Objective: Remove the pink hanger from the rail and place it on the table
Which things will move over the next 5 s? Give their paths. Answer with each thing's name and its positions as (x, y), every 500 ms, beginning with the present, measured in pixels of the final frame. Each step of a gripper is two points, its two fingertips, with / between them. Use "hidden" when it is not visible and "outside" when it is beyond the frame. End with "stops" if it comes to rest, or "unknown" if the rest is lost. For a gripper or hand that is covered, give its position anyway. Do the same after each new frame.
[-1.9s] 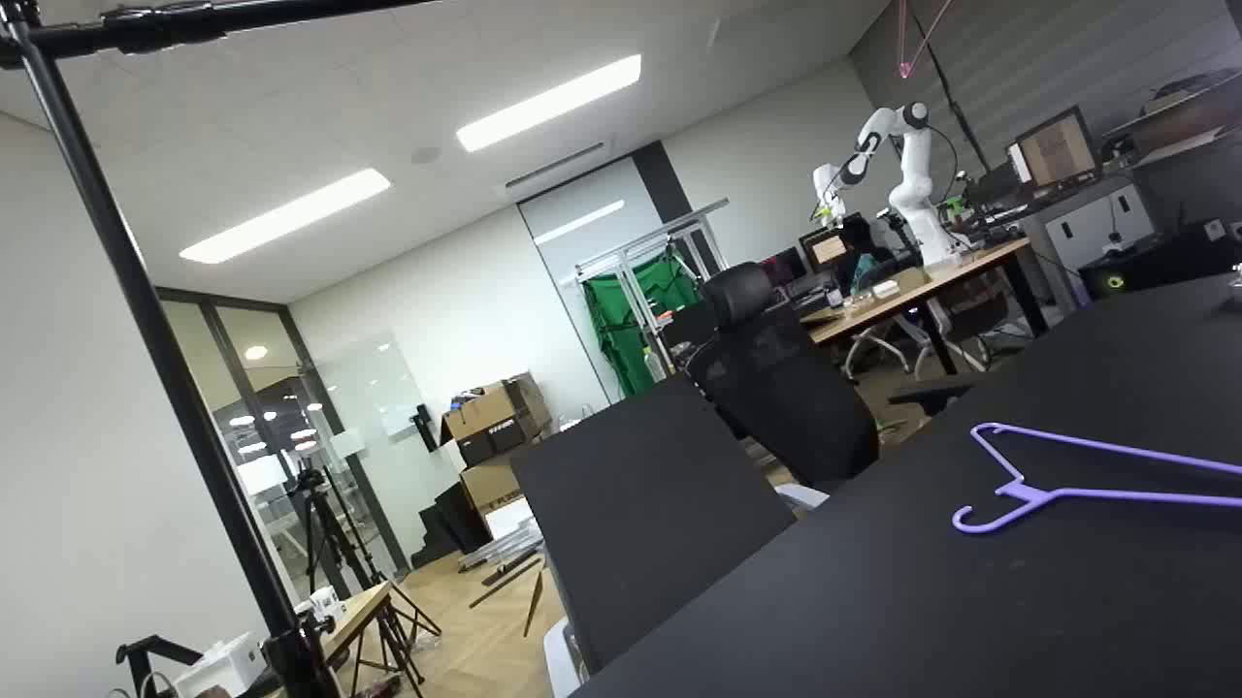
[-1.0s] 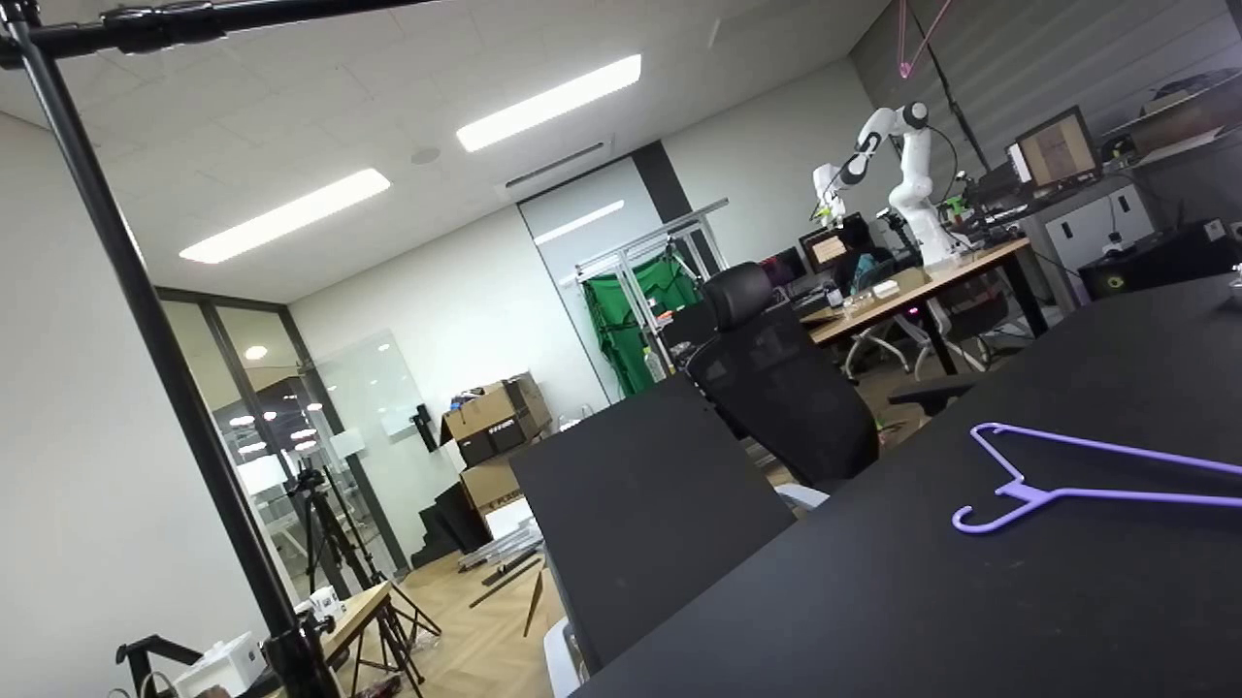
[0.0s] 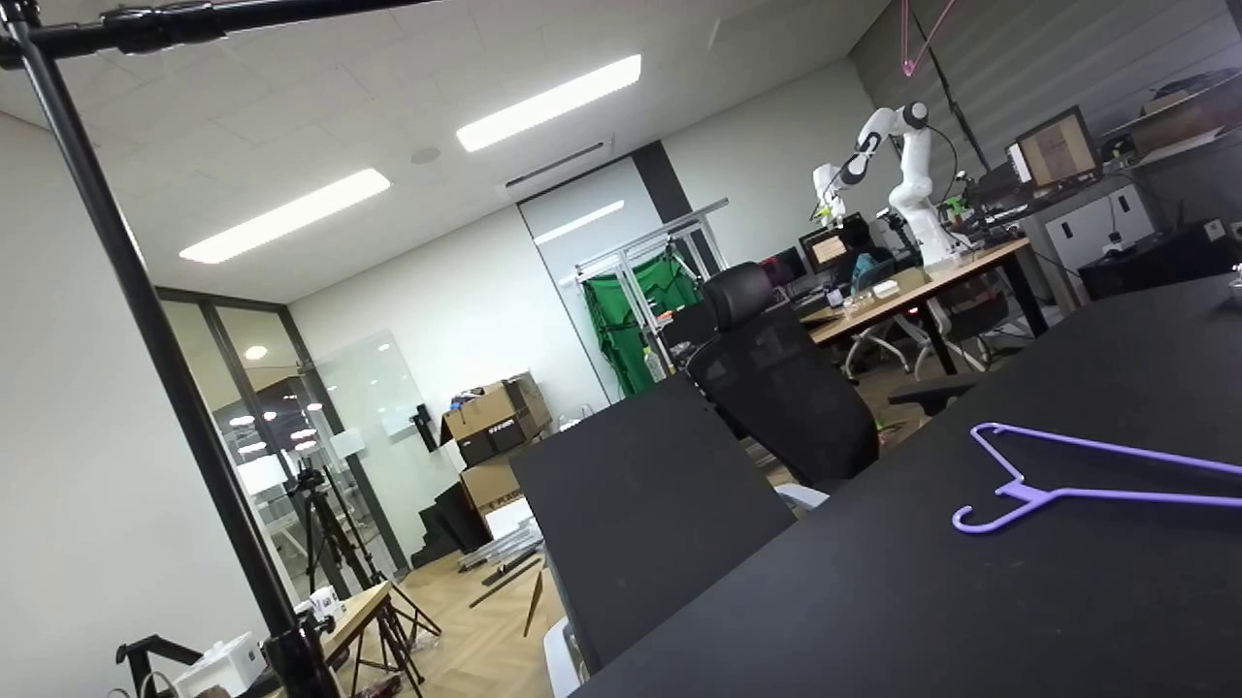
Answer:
pink hanger: (924, 23) (918, 23) (922, 23) (922, 23) (923, 23) (914, 30) (904, 31) (893, 29) (885, 28) stops

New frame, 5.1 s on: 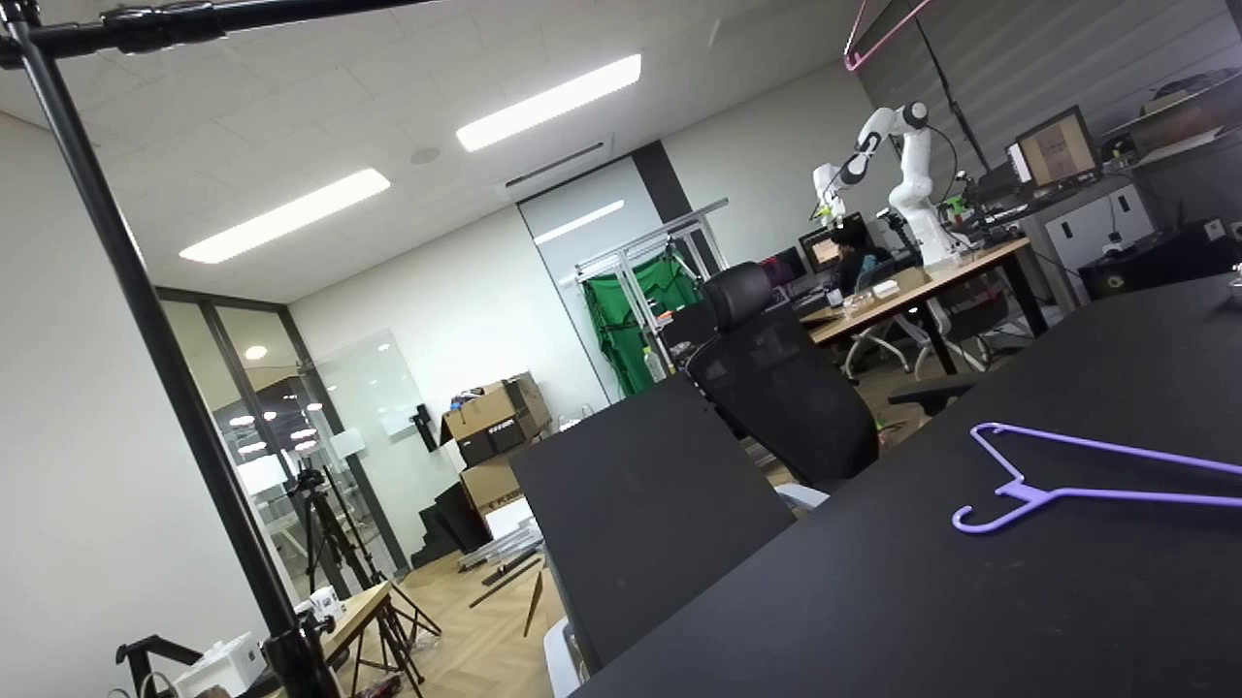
pink hanger: (879, 25) (975, 68) (1071, 111) (1134, 141) (1130, 146) (1115, 176) (1104, 221) (1102, 219) (1094, 226) (1080, 254) (1070, 288)
gripper: outside outside (1033, 87)/(1028, 89) (1067, 119)/(1062, 121) (1068, 120)/(1063, 123) (1054, 159)/(1050, 162) (1042, 205)/(1038, 208) (1042, 202)/(1038, 205) (1036, 207)/(1032, 210) (1017, 236)/(1013, 239) (1009, 264)/(1005, 267)

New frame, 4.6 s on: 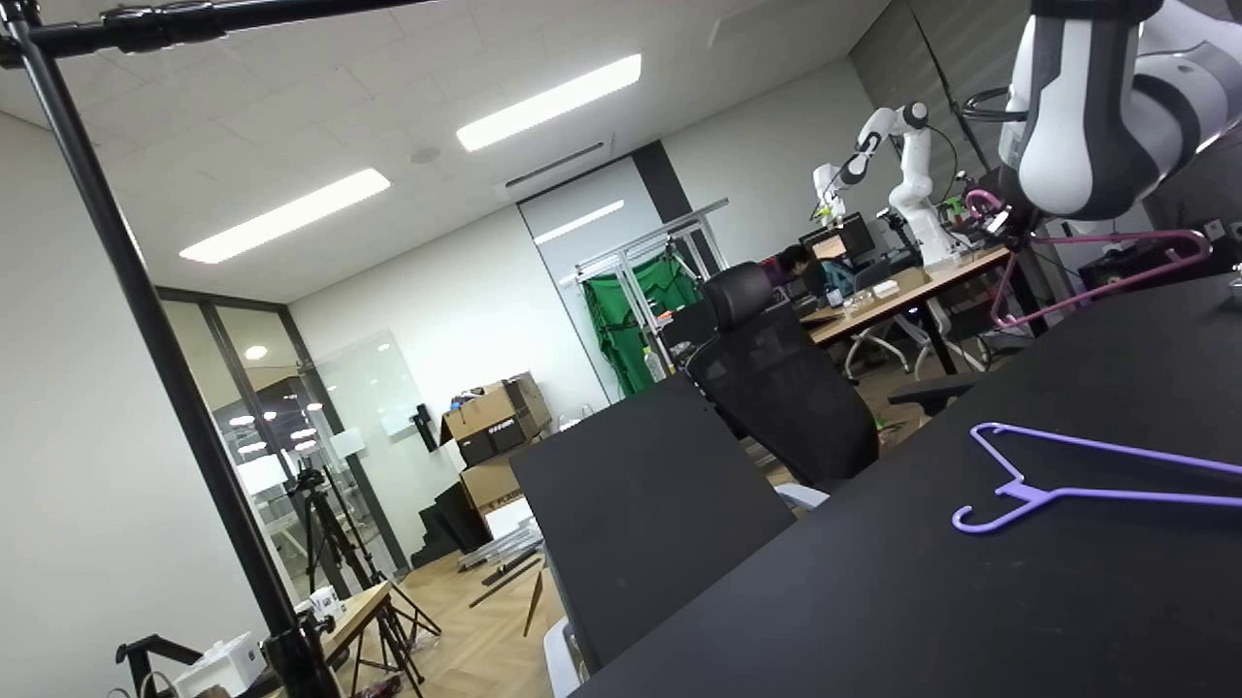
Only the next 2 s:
pink hanger: (1077, 260) (1068, 295) (1069, 321) (1075, 344) (1081, 366)
gripper: (1017, 243)/(1013, 246) (1007, 270)/(1003, 273) (1019, 314)/(1016, 317) (1027, 333)/(1024, 337) (1064, 368)/(1047, 386)

